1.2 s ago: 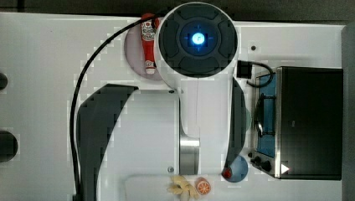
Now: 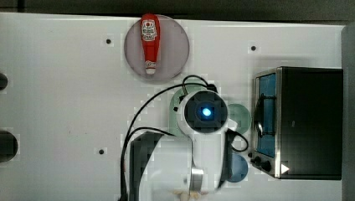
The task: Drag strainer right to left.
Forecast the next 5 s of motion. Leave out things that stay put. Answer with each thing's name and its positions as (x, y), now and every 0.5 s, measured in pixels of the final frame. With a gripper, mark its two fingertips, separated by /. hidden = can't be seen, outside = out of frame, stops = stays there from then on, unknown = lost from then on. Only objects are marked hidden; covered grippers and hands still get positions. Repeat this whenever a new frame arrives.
green oval strainer: (192, 119) (192, 119) (192, 119) (187, 121) (171, 124) (148, 122) (127, 119) (112, 122) (94, 122) (77, 121) (67, 121)
gripper: (194, 137)/(185, 109) (186, 144)/(182, 121) (180, 127)/(178, 103) (171, 138)/(170, 116) (153, 139)/(151, 117) (130, 131)/(128, 109) (112, 132)/(109, 110) (95, 132)/(95, 109) (66, 122)/(67, 99) (59, 129)/(59, 106) (64, 136)/(62, 114)

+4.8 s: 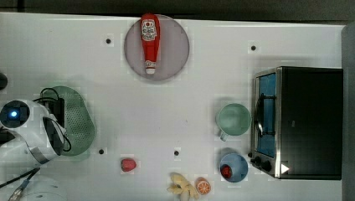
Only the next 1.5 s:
gripper: (54, 134)/(55, 112) (74, 136)/(67, 111) (155, 95)/(131, 60) (301, 137)/(287, 96)

